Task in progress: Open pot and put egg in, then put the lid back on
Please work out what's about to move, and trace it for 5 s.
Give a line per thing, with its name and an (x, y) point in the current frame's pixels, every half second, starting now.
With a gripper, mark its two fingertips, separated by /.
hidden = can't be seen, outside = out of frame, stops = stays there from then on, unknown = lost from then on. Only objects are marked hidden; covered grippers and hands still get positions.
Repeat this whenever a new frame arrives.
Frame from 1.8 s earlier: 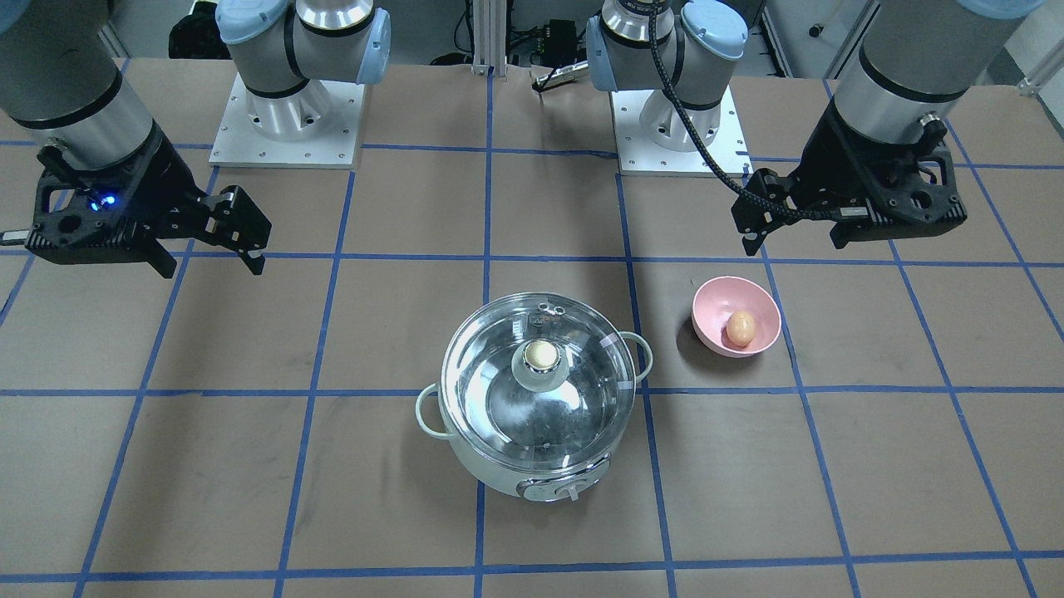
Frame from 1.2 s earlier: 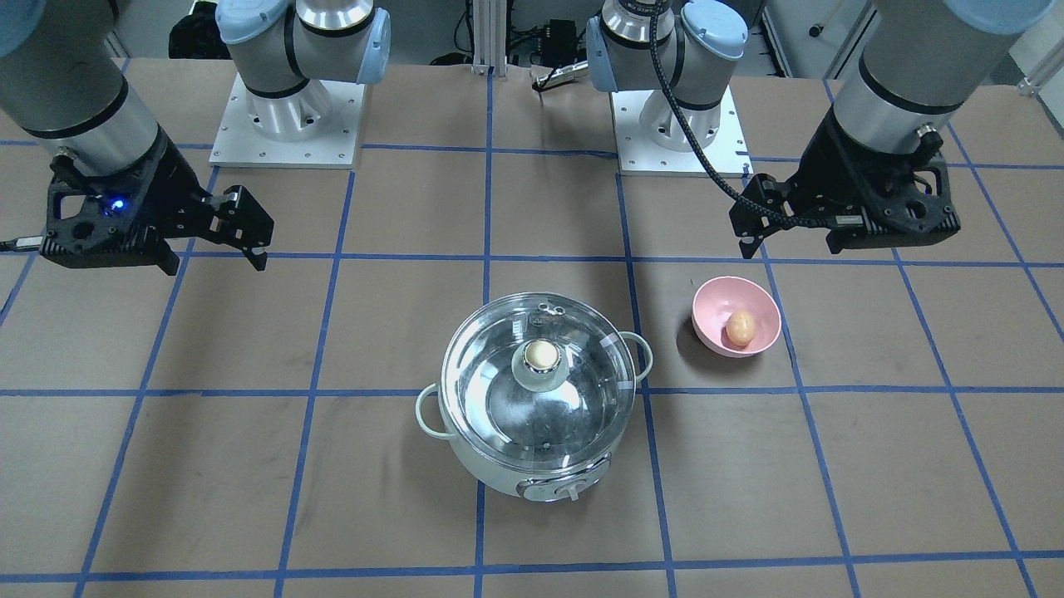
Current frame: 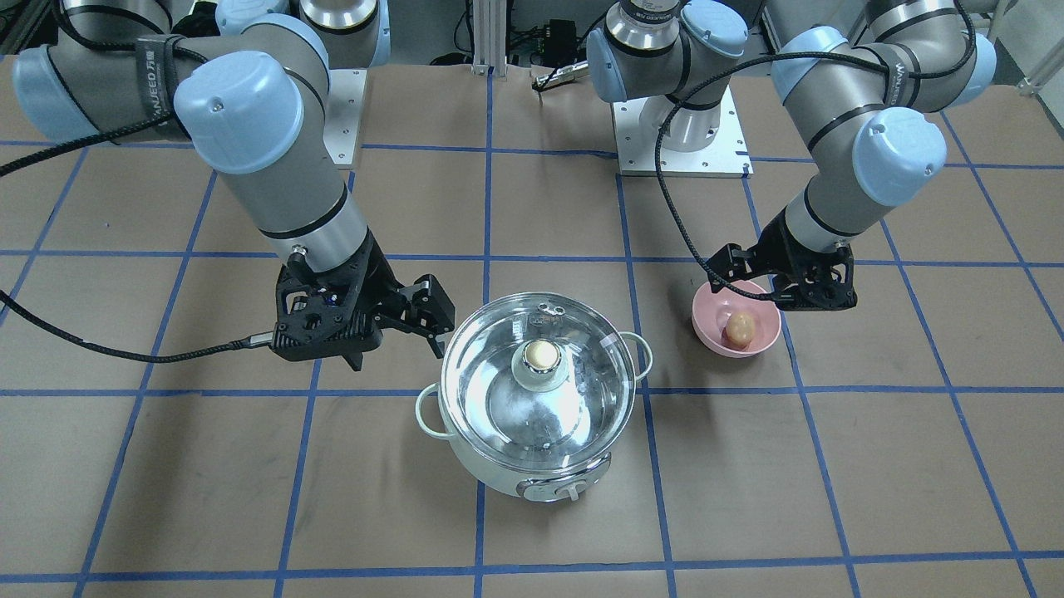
glass pot lid with knob: (539, 379) (539, 379) (539, 379) (539, 379) (539, 379) (538, 380) (534, 385) (525, 367) (480, 337) (346, 336) (211, 334)
robot's left gripper: (774, 287)/(719, 288) (763, 297)/(711, 300) (757, 302)/(706, 305) (757, 308)/(706, 311) (759, 315)/(708, 318) (762, 318)/(711, 321) (762, 318)/(711, 321) (762, 319)/(711, 322) stops
robot's right gripper: (449, 359)/(374, 372) (515, 350)/(440, 370) (562, 350)/(490, 376) (578, 344)/(511, 374) (579, 340)/(519, 370) (568, 341)/(520, 369) (550, 349)/(519, 370) (548, 330)/(516, 352) (516, 290)/(480, 311) (392, 280)/(347, 297) (243, 300)/(193, 313)

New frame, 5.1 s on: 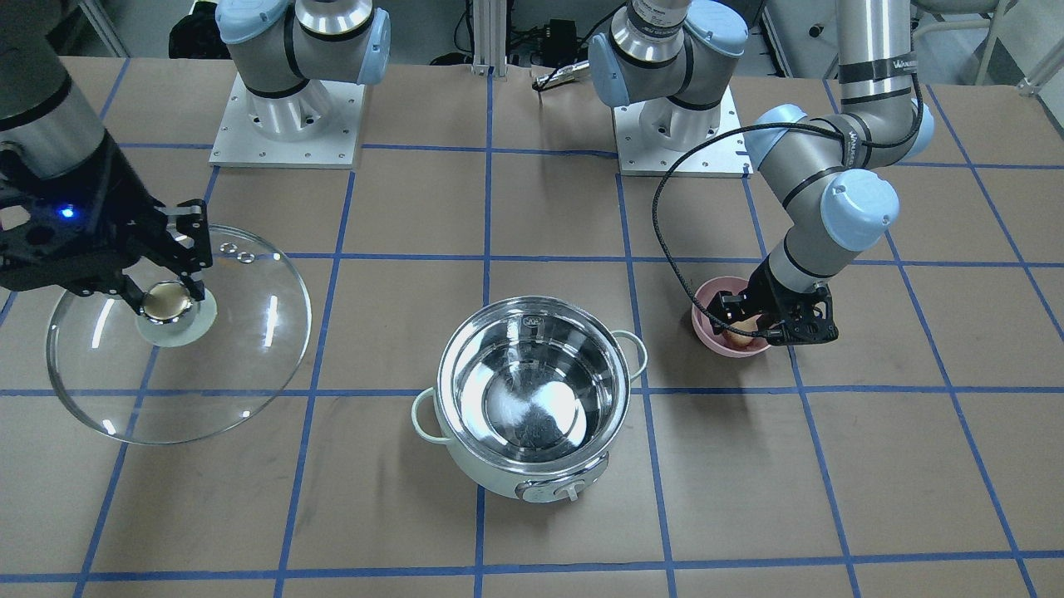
glass pot lid with knob: (178, 334) (157, 320) (135, 306) (125, 298) (126, 296) (126, 296) (126, 296) (128, 298) (129, 300) (136, 307) (145, 316)
brown egg: (740, 329) (739, 330) (738, 330) (741, 327) (745, 321) (735, 304) (720, 284) (646, 322) (572, 359) (551, 370) (547, 372)
robot's left gripper: (757, 326)/(716, 329) (754, 327)/(715, 330) (748, 329)/(720, 330) (748, 328)/(723, 330) (755, 320)/(729, 322) (767, 291)/(739, 293) (734, 282)/(702, 286) (641, 323)/(608, 331) (569, 361)/(538, 370) (553, 374)/(519, 384) (585, 351)/(522, 368)
robot's right gripper: (209, 299)/(159, 312) (148, 276)/(95, 285) (147, 268)/(94, 277) (145, 265)/(92, 274) (146, 263)/(94, 272) (146, 262)/(94, 272) (147, 263)/(95, 273) (146, 266)/(94, 275) (149, 268)/(97, 278) stops

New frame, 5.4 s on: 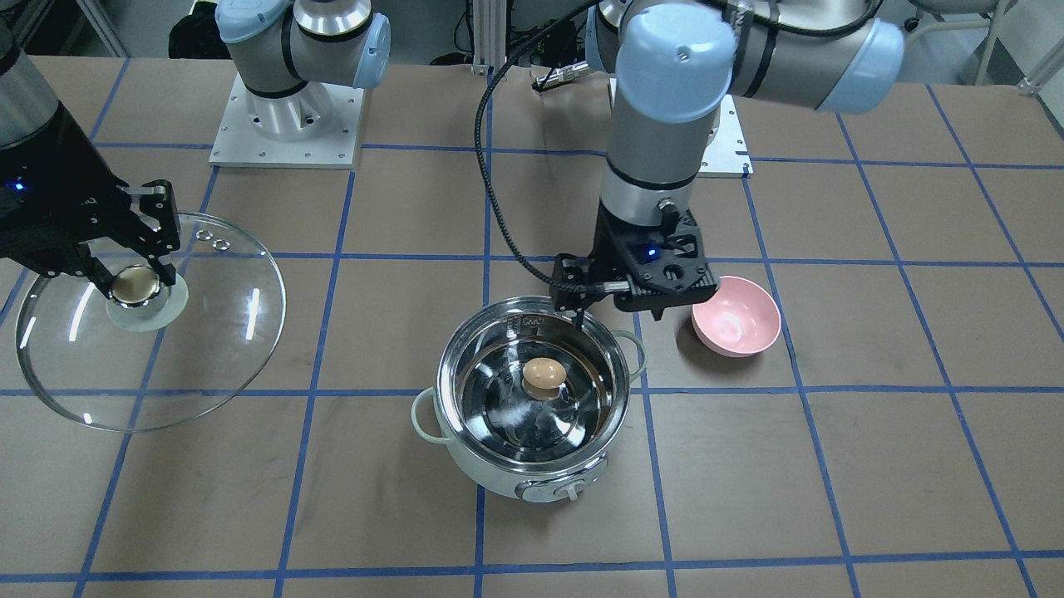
glass pot lid with knob: (151, 322) (251, 348) (351, 374) (450, 400) (501, 387) (528, 379) (530, 377) stops
robot's left gripper: (647, 317)/(576, 328) (779, 283)/(702, 289) (847, 286)/(770, 291) (839, 264)/(764, 275) (791, 226)/(712, 236) (776, 212)/(696, 221) (758, 205)/(681, 212) stops
robot's right gripper: (170, 283)/(118, 294) (278, 318)/(229, 333) (375, 328)/(329, 344) (470, 359)/(429, 375) (522, 347)/(486, 366) (545, 338)/(511, 358) (550, 334)/(518, 354) stops

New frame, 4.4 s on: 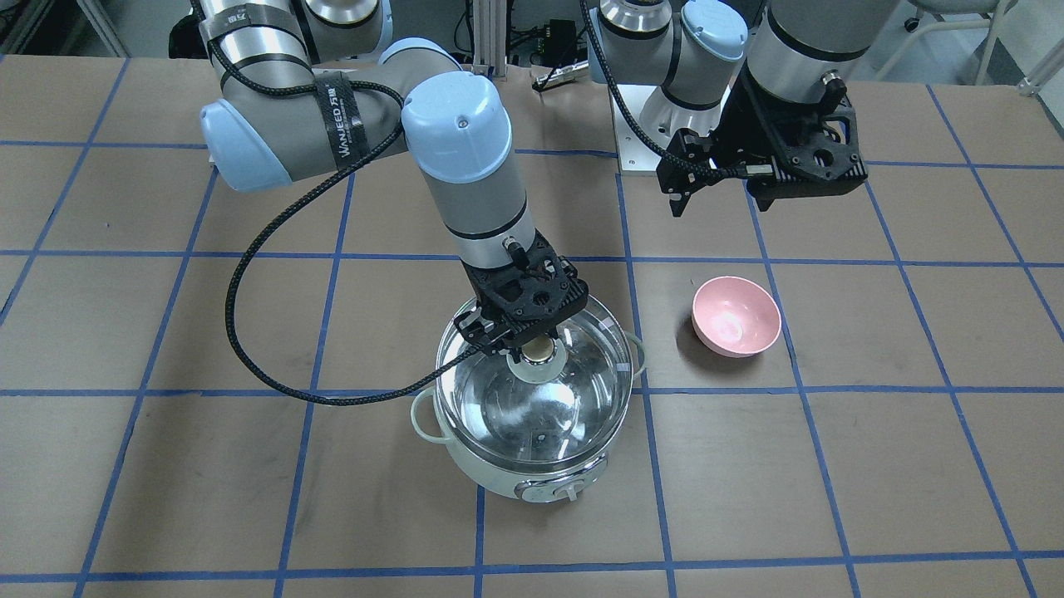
robot's right gripper: (552, 338)/(520, 358) (554, 339)/(522, 359) (555, 340)/(523, 360) (556, 343)/(524, 364) (556, 346)/(525, 368) (555, 345)/(524, 367) (557, 343)/(521, 369) (555, 327)/(508, 360) (437, 310)/(360, 339) (259, 308)/(165, 316) (158, 281)/(62, 275)

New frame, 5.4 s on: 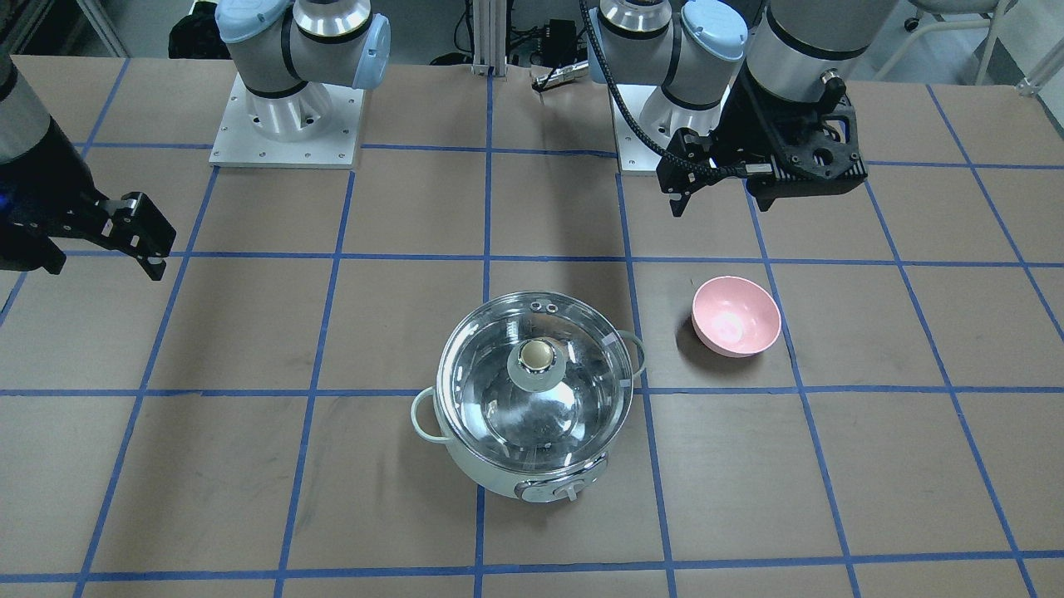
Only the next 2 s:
robot's right gripper: (172, 276)/(80, 272) (207, 262)/(120, 266) (213, 264)/(129, 267) (206, 258)/(118, 256) (264, 251)/(175, 247)

